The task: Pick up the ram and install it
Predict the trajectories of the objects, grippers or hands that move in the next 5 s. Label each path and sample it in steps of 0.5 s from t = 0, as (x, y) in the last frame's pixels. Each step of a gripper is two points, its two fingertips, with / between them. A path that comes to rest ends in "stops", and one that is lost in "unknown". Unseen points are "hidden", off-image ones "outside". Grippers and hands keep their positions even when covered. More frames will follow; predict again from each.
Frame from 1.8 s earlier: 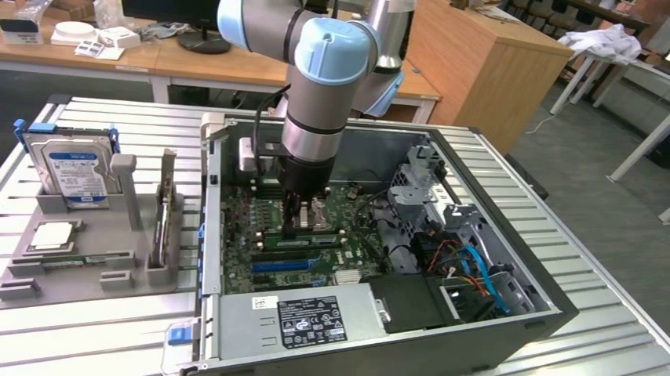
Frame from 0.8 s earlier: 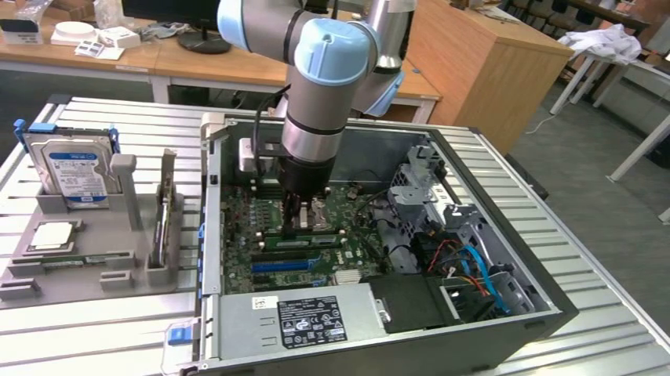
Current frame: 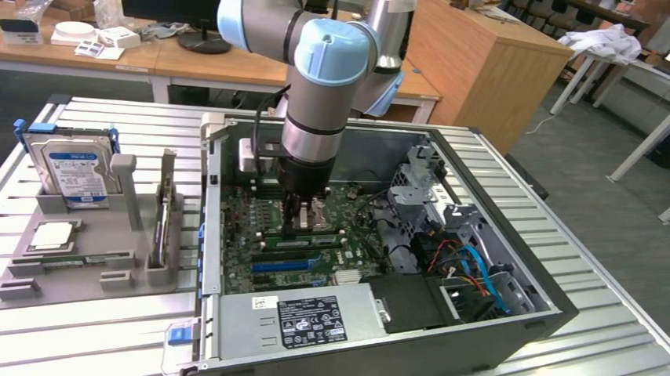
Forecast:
gripper: (287, 239)/(287, 239) (287, 238)/(287, 238) (288, 233)/(288, 234) (289, 228)/(289, 229) (290, 224)/(290, 224) (290, 220)/(291, 220) (291, 219)/(291, 219) (292, 219)/(292, 219) (298, 219)/(298, 219) (306, 219)/(306, 219) (312, 219)/(312, 219)

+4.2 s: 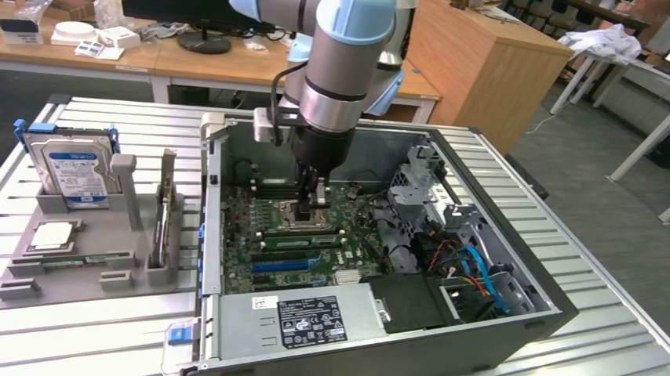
gripper: (301, 219)/(301, 219) (309, 219)/(309, 219) (314, 219)/(314, 219) (315, 219)/(316, 219) (316, 217)/(316, 218) (317, 213)/(317, 213) (319, 207)/(319, 207) (320, 201)/(320, 201) (322, 196)/(322, 196) (323, 192)/(323, 192) (324, 188)/(324, 189)

